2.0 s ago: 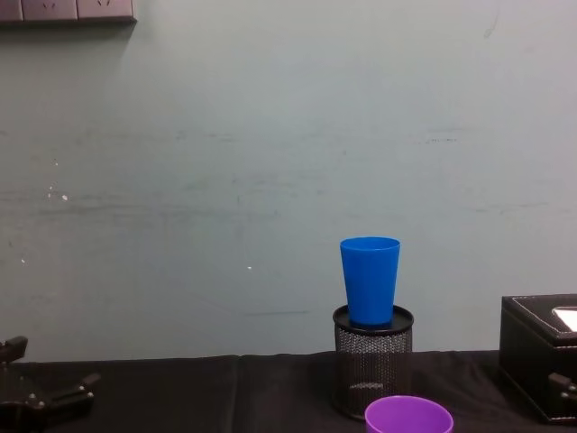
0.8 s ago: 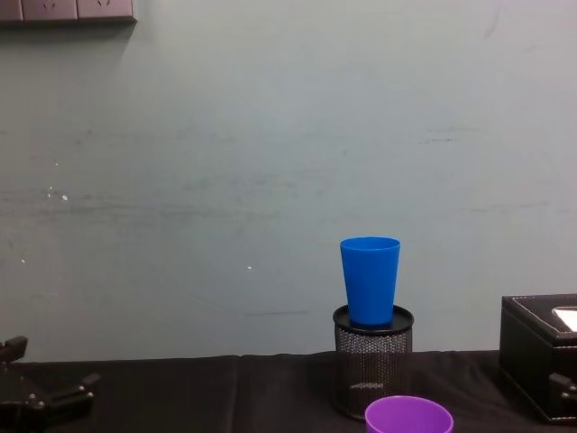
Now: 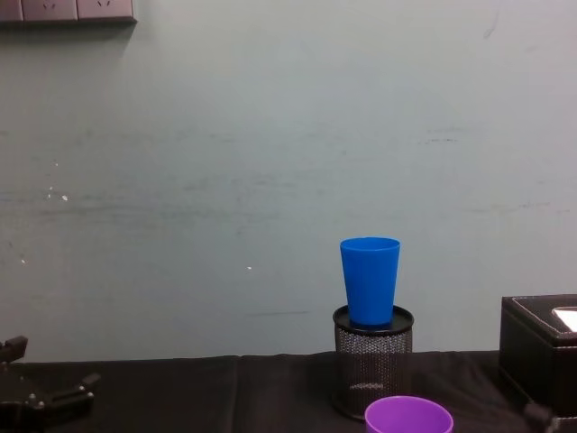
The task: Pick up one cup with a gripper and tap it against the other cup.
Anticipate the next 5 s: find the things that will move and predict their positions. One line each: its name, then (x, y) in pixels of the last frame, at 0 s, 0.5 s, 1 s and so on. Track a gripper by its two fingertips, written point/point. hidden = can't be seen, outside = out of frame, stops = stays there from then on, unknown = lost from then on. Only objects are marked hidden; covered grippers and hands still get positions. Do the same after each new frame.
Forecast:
purple plastic cup: (408, 431) (408, 431) (408, 431) (404, 431) (400, 431) (402, 419) (409, 397) (415, 355) (417, 314) stops
robot's right gripper: (533, 409)/outside outside outside/(458, 419) outside/(426, 407) outside/(408, 396) outside/(405, 397) (357, 415)/(401, 383) (375, 322)/(417, 299) (370, 284)/(413, 264) stops

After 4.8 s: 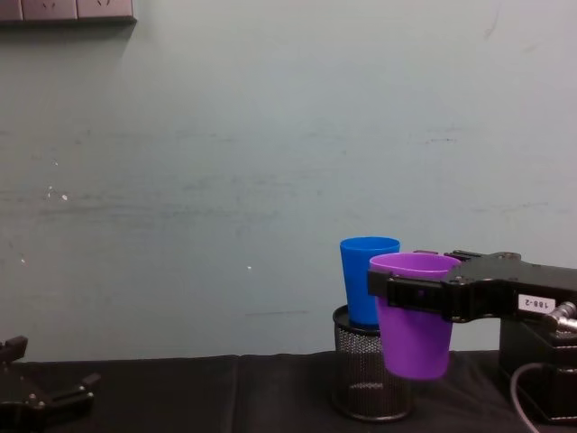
purple plastic cup: (415, 313) (415, 313) (415, 312) (415, 312) (415, 312) (413, 317) (407, 328) (396, 312) (386, 300) (383, 292) (382, 279)
robot's right gripper: (371, 282)/(413, 262) (371, 281)/(413, 262) (371, 281)/(413, 261) (371, 281)/(413, 262) (371, 281)/(413, 262) (371, 281)/(413, 262) (364, 300)/(406, 279) (355, 284)/(396, 267) (350, 275)/(390, 260) (347, 265)/(387, 252) (347, 253)/(387, 241)

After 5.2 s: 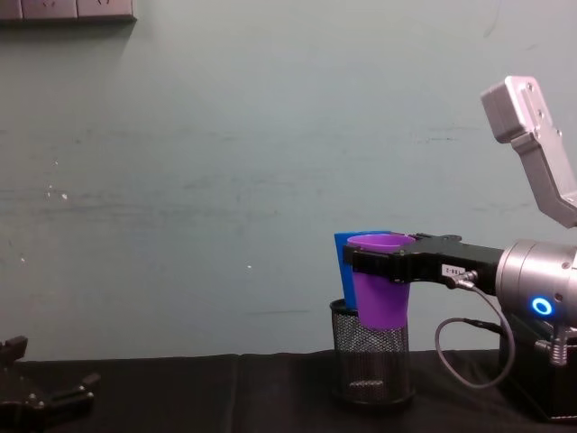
purple plastic cup: (381, 279) (381, 281) (381, 281) (381, 281) (381, 281) (381, 281) (381, 281) (381, 281) (381, 281) (388, 302) (400, 337)
robot's right gripper: (347, 254)/(387, 241) (347, 255)/(387, 242) (347, 255)/(387, 242) (347, 255)/(387, 242) (347, 255)/(387, 242) (347, 255)/(387, 242) (347, 255)/(387, 242) (347, 255)/(387, 242) (347, 255)/(387, 242) (345, 256)/(386, 240) (360, 314)/(405, 290)

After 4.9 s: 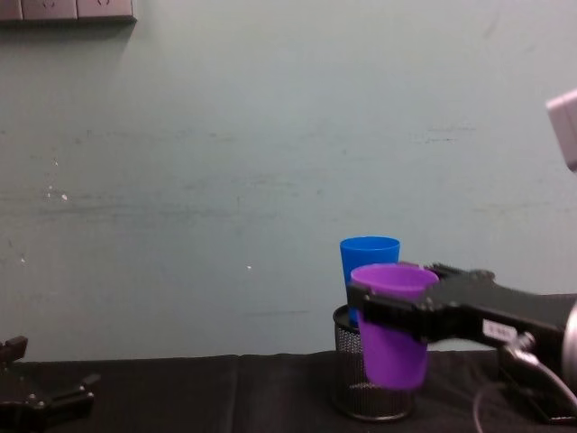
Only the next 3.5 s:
purple plastic cup: (395, 324) (419, 392) (433, 431) stops
robot's right gripper: (353, 298)/(397, 276) (382, 380)/(430, 351) (388, 420)/(436, 390) (386, 431)/(434, 402) outside/(438, 400) (368, 375)/(433, 338) (489, 343)/(571, 323) (533, 401)/outside

